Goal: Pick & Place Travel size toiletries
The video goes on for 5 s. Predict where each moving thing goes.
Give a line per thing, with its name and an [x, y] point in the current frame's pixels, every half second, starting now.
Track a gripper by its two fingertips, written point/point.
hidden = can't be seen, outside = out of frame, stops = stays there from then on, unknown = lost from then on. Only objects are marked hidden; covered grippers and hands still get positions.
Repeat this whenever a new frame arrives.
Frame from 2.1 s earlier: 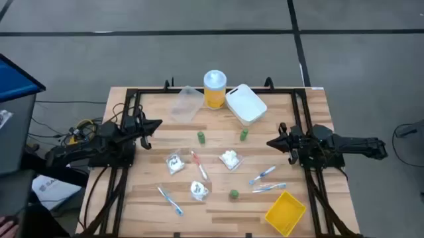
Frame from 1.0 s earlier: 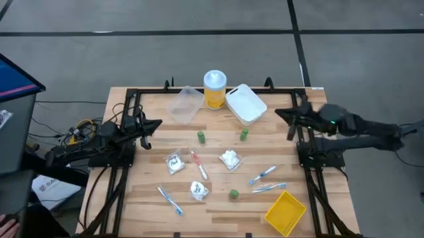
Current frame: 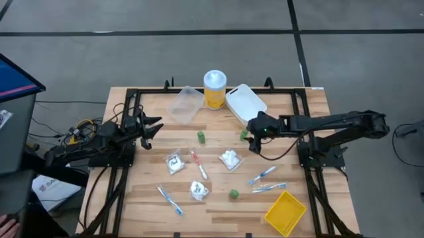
small green bottle: [244, 135] [244, 135] [244, 135] [244, 135] [245, 136] [256, 155] [272, 189] [279, 200] [285, 202] stops
robot's right gripper: [243, 138]/[246, 128] [242, 134]/[245, 125] [241, 135]/[244, 126] [239, 135]/[242, 128] [240, 133]/[241, 130] [252, 151]/[252, 149] [271, 188]/[271, 186] [277, 198]/[278, 194] [282, 201]/[283, 198] stops

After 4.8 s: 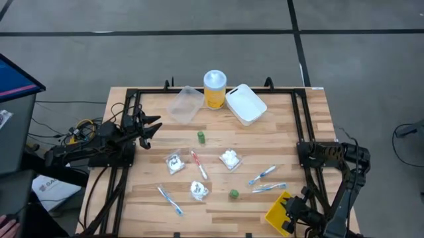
small green bottle: [234, 194] [234, 194] [234, 194] hidden hidden hidden hidden hidden [237, 192] [257, 202] [274, 209]
robot's right gripper: [281, 202]/[283, 199] [280, 202]/[282, 198] [279, 204]/[283, 198] [275, 188]/[281, 175] [241, 191]/[240, 176] [232, 202]/[230, 187] [232, 201]/[231, 187] [233, 198]/[232, 189] [232, 195]/[232, 191] [256, 196]/[256, 192] [278, 210]/[279, 206]

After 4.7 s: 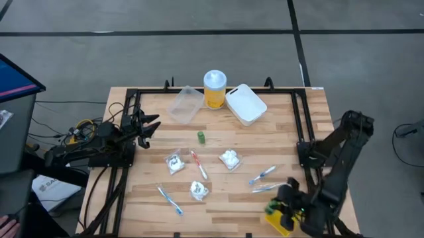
small green bottle: [270, 208] [277, 210] stops
robot's right gripper: [271, 205]/[272, 201] [281, 206]/[283, 201] [281, 214]/[282, 210] [281, 213]/[283, 209] [278, 211]/[280, 208] [278, 212]/[280, 208] [277, 212]/[280, 207] [276, 213]/[283, 203] [262, 189]/[268, 177] [229, 153]/[232, 140] [200, 143]/[201, 132]

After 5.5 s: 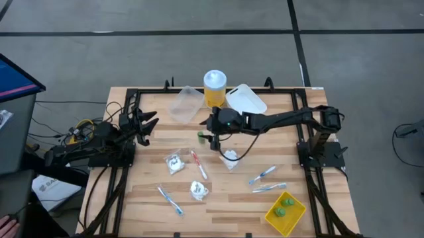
small green bottle: [201, 138] [201, 138] [201, 138] [201, 138] [201, 138] [201, 138] [201, 138] [202, 137] [209, 136] [242, 166] [272, 197]
robot's left gripper: [157, 112]/[159, 118] [158, 112]/[160, 118] [160, 113]/[162, 119] [160, 113]/[162, 119] [160, 113]/[162, 119] [160, 113]/[162, 119] [160, 113]/[162, 119] [160, 113]/[162, 119] [161, 114]/[163, 120] [165, 119]/[166, 125] [165, 120]/[167, 126]
robot's right gripper: [199, 135]/[200, 124] [197, 135]/[198, 125] [198, 138]/[199, 128] [198, 137]/[198, 129] [199, 137]/[200, 130] [199, 136]/[199, 129] [199, 136]/[199, 131] [197, 137]/[197, 133] [206, 129]/[206, 124] [247, 159]/[247, 155] [270, 198]/[268, 192]

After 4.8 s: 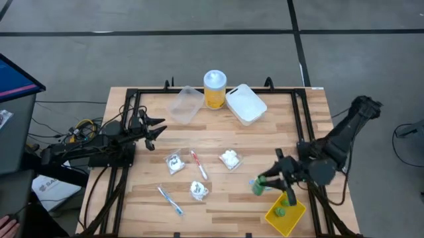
small green bottle: [259, 186] [291, 214] [306, 220] [300, 211] [293, 203] [292, 224] [287, 233] [288, 227] [287, 223] stops
robot's right gripper: [260, 183]/[259, 178] [293, 214]/[290, 209] [306, 220]/[304, 215] [298, 214]/[296, 208] [294, 200]/[292, 195] [297, 231]/[292, 226] outside/[287, 235] [293, 230]/[288, 227] [291, 226]/[287, 222] stops

